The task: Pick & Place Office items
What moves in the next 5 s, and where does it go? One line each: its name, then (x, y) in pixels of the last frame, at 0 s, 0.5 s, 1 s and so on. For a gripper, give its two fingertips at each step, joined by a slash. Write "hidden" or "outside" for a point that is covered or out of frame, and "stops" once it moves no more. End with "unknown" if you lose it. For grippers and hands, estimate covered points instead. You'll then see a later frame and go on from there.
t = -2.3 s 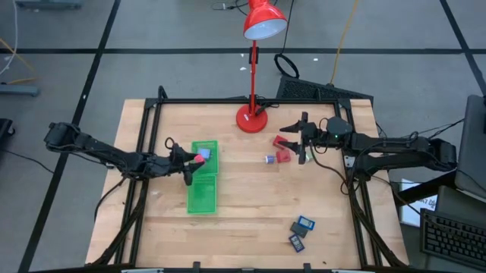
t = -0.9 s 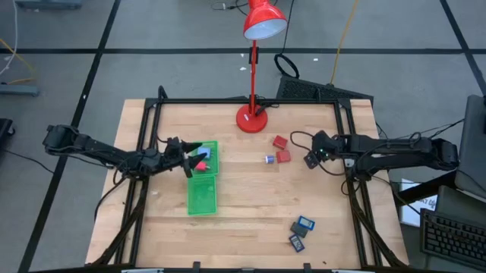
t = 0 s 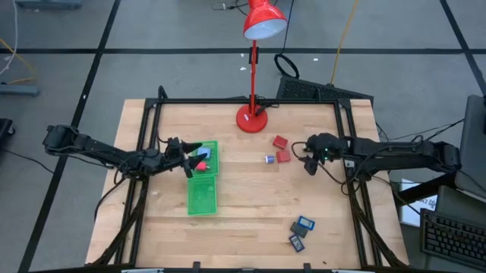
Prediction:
green and white stamp: hidden hidden hidden hidden hidden (298, 143) (280, 135) (277, 138) (274, 142) (271, 145) (261, 153)
robot's left gripper: (203, 145)/(207, 154) (202, 146)/(207, 155) (202, 147)/(207, 155) (202, 147)/(207, 156) (202, 147)/(207, 156) (202, 147)/(207, 156) (196, 134)/(203, 141) (196, 128)/(202, 135) (202, 134)/(206, 144) (216, 139)/(220, 151) (236, 144)/(240, 158)
robot's right gripper: (299, 158)/(303, 151) (305, 152)/(310, 145) (306, 152)/(311, 145) (305, 151)/(308, 147) (304, 150)/(307, 146) (296, 146)/(299, 142) (277, 138)/(279, 133) (275, 139)/(276, 132) (275, 145)/(275, 138) (271, 151)/(270, 144) (258, 160)/(257, 153)

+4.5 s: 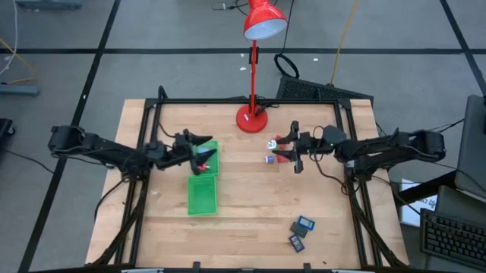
green and white stamp: (272, 145) (262, 152) (255, 158) (254, 162) (254, 162) (254, 163) (254, 164) (254, 163) (254, 164) (254, 163) (247, 162)
robot's left gripper: (214, 138)/(218, 150) (236, 144)/(240, 158) (250, 150)/(252, 165) (255, 155)/(257, 171) (256, 156)/(257, 173) (256, 157)/(257, 172) (256, 161)/(257, 169) (256, 159)/(257, 172) (256, 160)/(257, 170) (256, 159)/(257, 167) (253, 159)/(254, 166)
robot's right gripper: (272, 150)/(271, 143) (259, 159)/(258, 153) (254, 166)/(252, 159) (254, 167)/(252, 160) (254, 169)/(252, 161) (254, 169)/(252, 161) (254, 169)/(252, 161) (254, 168)/(252, 161) (254, 168)/(252, 161) (254, 168)/(252, 161) (253, 167)/(251, 156)

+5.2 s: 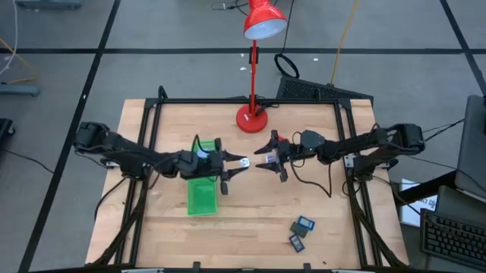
green and white stamp: (244, 162) (219, 159) (206, 159) (207, 160) (208, 162) (210, 164) stops
robot's left gripper: (246, 158)/(248, 166) (221, 156)/(223, 163) (208, 156)/(210, 162) (208, 158)/(211, 164) (208, 157)/(211, 165) (209, 156)/(212, 165) (211, 152)/(214, 162) stops
robot's right gripper: (256, 164)/(254, 153) (262, 158)/(260, 147) (262, 156)/(260, 145) (262, 156)/(260, 145) (262, 156)/(260, 145) (262, 157)/(261, 146) (268, 153)/(268, 143) (276, 145)/(281, 133) (281, 147)/(285, 135) (280, 150)/(283, 140) (278, 149)/(281, 138)

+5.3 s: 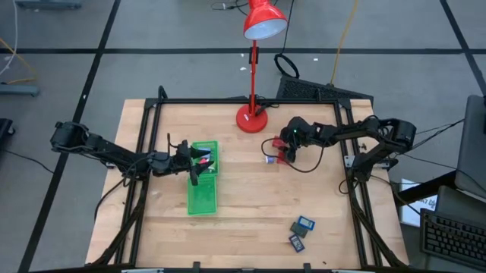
red ink pad box: (279, 142) (279, 142) (279, 143) (279, 141) (275, 141) (269, 146) (263, 149) (258, 149) stops
robot's left gripper: (211, 152)/(214, 162) (211, 152)/(214, 162) (211, 152)/(214, 162) (211, 153)/(214, 162) (211, 153)/(214, 162) (211, 151)/(214, 160) (215, 148)/(218, 154) (218, 147)/(222, 152) (237, 146)/(242, 152) (250, 150)/(255, 157) (253, 150)/(257, 157)
robot's right gripper: (278, 148)/(281, 139) (279, 148)/(281, 140) (279, 148)/(281, 140) (278, 146)/(281, 138) (275, 147)/(277, 137) (269, 153)/(270, 142) (266, 154)/(266, 143) (259, 153)/(260, 142) stops

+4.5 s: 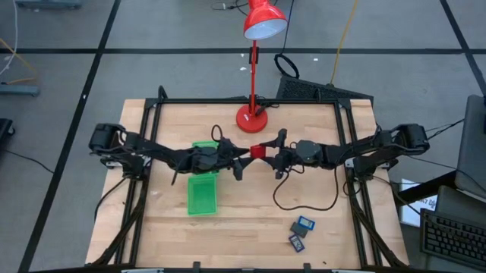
red ink pad box: (257, 152) (257, 152) (255, 152) (251, 152) (252, 150) (253, 149) (252, 150) (252, 150) (252, 149) (248, 145) (228, 141)
robot's left gripper: (250, 150)/(255, 157) (253, 150)/(257, 157) (252, 148)/(257, 156) (250, 148)/(256, 156) (249, 146)/(255, 153) (247, 144)/(254, 151) (249, 144)/(254, 151) (249, 144)/(255, 152) (251, 147)/(254, 151) (248, 143)/(251, 147) (228, 139)/(232, 143)
robot's right gripper: (258, 156)/(258, 145) (257, 156)/(258, 145) (255, 157)/(256, 146) (251, 156)/(253, 146) (252, 156)/(254, 146) (252, 156)/(254, 146) (252, 157)/(253, 147) (252, 157)/(253, 147) (252, 157)/(253, 147) (252, 158)/(255, 145) (263, 150)/(268, 135)

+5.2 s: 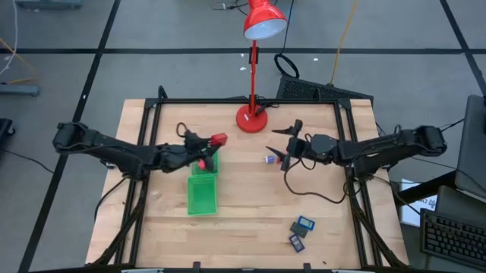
red ink pad box: (219, 140) (203, 149) (200, 152) (199, 152) (199, 152) (199, 156) (200, 162) stops
robot's left gripper: (218, 139)/(221, 143) (203, 147)/(205, 152) (199, 151)/(202, 155) (197, 152)/(201, 154) (198, 149)/(202, 152) (198, 148)/(204, 152) (203, 153)/(207, 158) (204, 145)/(207, 152) (194, 133)/(198, 142) (185, 129)/(189, 138) (185, 130)/(189, 138)
robot's right gripper: (266, 146)/(271, 132) (270, 141)/(273, 128) (271, 136)/(275, 124) (271, 138)/(274, 125) (271, 138)/(274, 126) (271, 138)/(274, 125) (271, 138)/(274, 125) (273, 150)/(275, 137) (279, 162)/(281, 151) (286, 166)/(288, 155) (286, 162)/(289, 151)

